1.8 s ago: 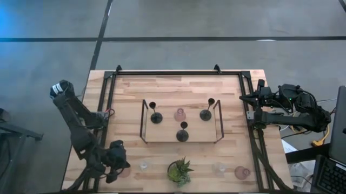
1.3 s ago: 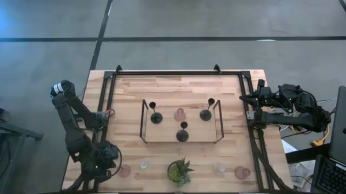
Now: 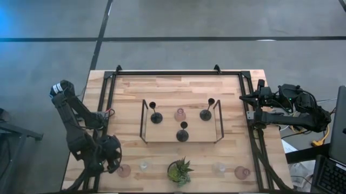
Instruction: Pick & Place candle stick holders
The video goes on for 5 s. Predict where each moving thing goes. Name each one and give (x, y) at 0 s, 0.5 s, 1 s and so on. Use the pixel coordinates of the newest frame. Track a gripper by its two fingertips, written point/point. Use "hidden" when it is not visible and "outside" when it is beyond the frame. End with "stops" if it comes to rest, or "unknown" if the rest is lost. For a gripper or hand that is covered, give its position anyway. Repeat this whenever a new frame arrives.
pink glass candle holder: (124, 170) (124, 170) (124, 170) (126, 170) (124, 164) (138, 154) (154, 141) (157, 133) (157, 125) (164, 123) (170, 122)
robot's left gripper: (121, 158)/(122, 159) (119, 168)/(118, 173) (122, 167)/(121, 172) (126, 168)/(125, 171) (124, 162)/(123, 163) (135, 152)/(135, 154) (153, 136)/(153, 137) (155, 129)/(155, 130) (159, 122)/(158, 123) (168, 117)/(168, 118) (171, 118)/(170, 119)

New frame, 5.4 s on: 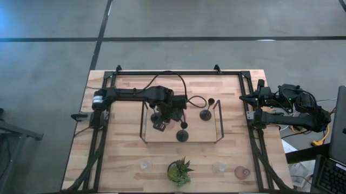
robot's left gripper: (171, 119)/(170, 120) (171, 120)/(171, 121) (171, 119)/(171, 120) (171, 120)/(170, 121) (172, 120)/(171, 122) (172, 120)/(171, 122) (173, 118)/(171, 123) (172, 113)/(171, 118) (167, 116)/(167, 121) (153, 142)/(154, 147) (143, 160)/(146, 163)

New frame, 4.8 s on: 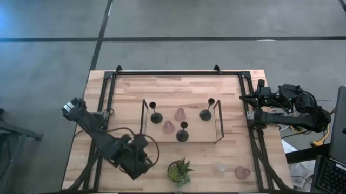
robot's left gripper: (145, 154)/(148, 157) (145, 165)/(147, 168) (144, 165)/(146, 168) (146, 165)/(147, 166) (151, 160)/(152, 161) (155, 140)/(156, 141) (156, 132)/(157, 133) (157, 130)/(157, 131) (154, 127)/(155, 128) stops

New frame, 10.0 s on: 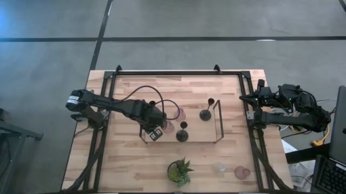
robot's left gripper: (153, 127)/(154, 129) (154, 128)/(156, 129) (156, 131)/(157, 133) (161, 145)/(162, 148) (166, 144)/(167, 146) (159, 149)/(159, 152) (137, 125)/(137, 125) (127, 111)/(127, 111) (129, 105)/(129, 105) (135, 105)/(135, 105) (137, 108)/(137, 108)

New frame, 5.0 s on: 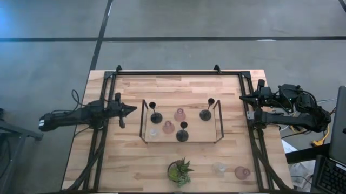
robot's right gripper: (239, 98)/(239, 98) (239, 98)/(239, 98) (239, 97)/(239, 97) (256, 79)/(256, 79) (242, 93)/(242, 92) (229, 114)/(229, 113) (236, 141)/(236, 140) (245, 161)/(245, 161) (254, 166)/(255, 164) (249, 170)/(252, 164) (249, 172)/(251, 167)

